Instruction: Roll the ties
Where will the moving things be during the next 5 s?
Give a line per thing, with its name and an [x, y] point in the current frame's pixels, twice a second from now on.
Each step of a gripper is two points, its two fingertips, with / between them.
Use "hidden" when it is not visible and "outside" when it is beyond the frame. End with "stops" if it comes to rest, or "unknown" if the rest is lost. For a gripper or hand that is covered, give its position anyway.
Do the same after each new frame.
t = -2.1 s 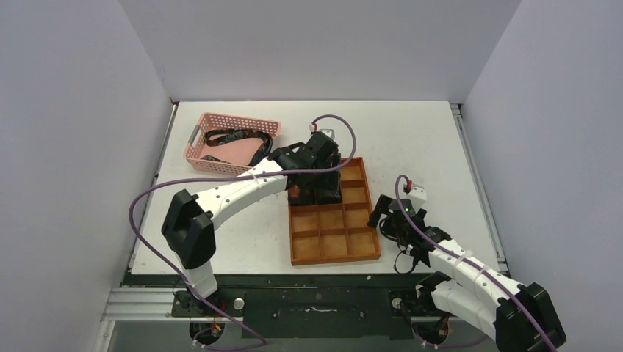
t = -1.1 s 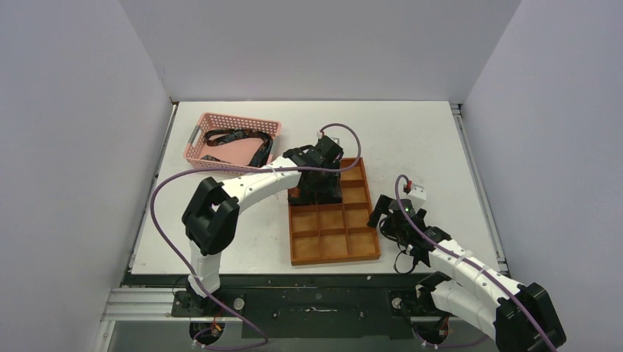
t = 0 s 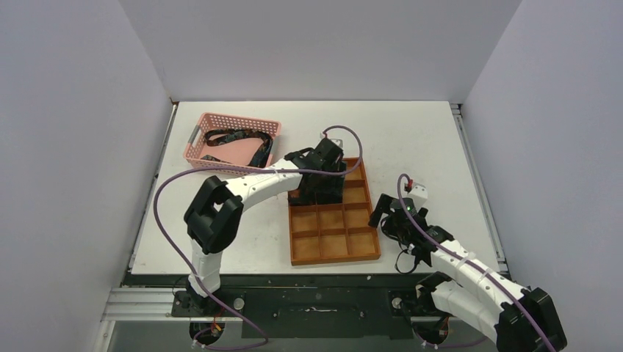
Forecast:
robot's left gripper: [326, 190]/[342, 192] [321, 167]/[348, 170] [314, 179]/[329, 179] [322, 187]/[335, 187] [279, 169]/[299, 167] [294, 189]/[306, 189] [299, 190]/[311, 189] [279, 191]/[291, 191] [277, 199]/[287, 197] [319, 148]/[331, 146] [324, 162]/[343, 164]
robot's right gripper: [372, 216]/[397, 225] [374, 199]/[400, 206] [373, 206]/[399, 213] [371, 209]/[397, 215] [369, 208]/[395, 215] [369, 208]/[394, 214] [369, 208]/[394, 214] [364, 200]/[389, 206] [357, 192]/[377, 197] [359, 194]/[381, 199] [366, 203]/[389, 209]

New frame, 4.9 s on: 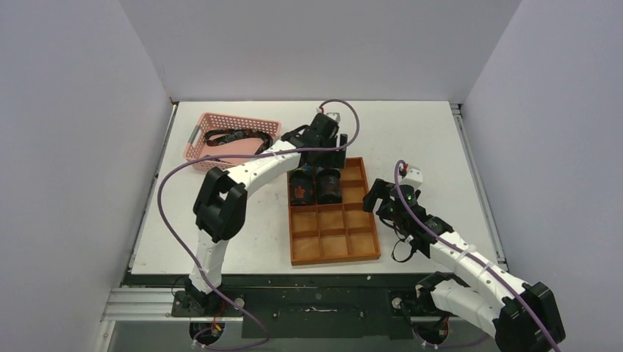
orange wooden compartment tray: [332, 210] [332, 210] [332, 210] [332, 210] [335, 210] [355, 208] [373, 200] [375, 174] [380, 161] [381, 152] [380, 149]
rolled blue and yellow tie: [302, 168] [302, 168] [302, 168] [302, 168] [306, 168] [328, 164] [357, 154] [371, 129] [387, 119] [395, 113] [396, 111]
rolled brown patterned tie: hidden hidden hidden [325, 165] [329, 165] [353, 163] [382, 156] [393, 135] [407, 130] [413, 126] [413, 125]
rolled dark tie with orange flowers: [302, 191] [302, 191] [302, 191] [302, 191] [306, 190] [328, 185] [352, 173] [361, 144] [370, 133] [376, 124] [377, 120]
rolled black patterned tie: [329, 189] [329, 189] [329, 189] [329, 189] [333, 188] [353, 185] [376, 177] [382, 152] [390, 144] [393, 136] [393, 133]
robot's left gripper: [326, 162]/[344, 163] [319, 164]/[331, 165] [313, 164]/[332, 167] [292, 165]/[320, 166] [243, 203]/[270, 201] [233, 206]/[260, 202] [235, 209]/[262, 205] [236, 212]/[263, 208] stops
robot's right gripper: [365, 198]/[388, 204] [367, 206]/[390, 212] [367, 206]/[390, 212] [345, 220]/[368, 217] [339, 218]/[352, 216] [362, 213]/[363, 213] [384, 211]/[385, 211] [381, 183]/[382, 183] [383, 169]/[384, 170] [372, 146]/[377, 160] [361, 148]/[376, 165]

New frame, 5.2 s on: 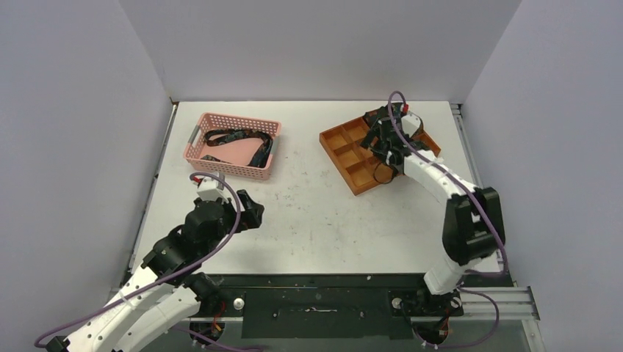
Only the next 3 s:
orange wooden compartment tray: [380, 149] [380, 149] [374, 137] [369, 127] stops
rolled dark tie with orange flowers: [377, 120] [377, 120] [377, 109] [378, 100] stops
rolled black patterned tie: [393, 133] [393, 133] [387, 125] [382, 118] stops
robot's left gripper: [236, 210]/[262, 206] [232, 198]/[261, 196] [228, 197]/[256, 194] [226, 198]/[255, 195] [223, 186]/[252, 179] [232, 182]/[259, 179] [228, 180]/[257, 169]
robot's right gripper: [367, 145]/[387, 157] [368, 188]/[376, 190] [353, 175]/[358, 176] [333, 154]/[341, 156] [344, 144]/[370, 149] [368, 180]/[391, 186] [375, 184]/[396, 196]

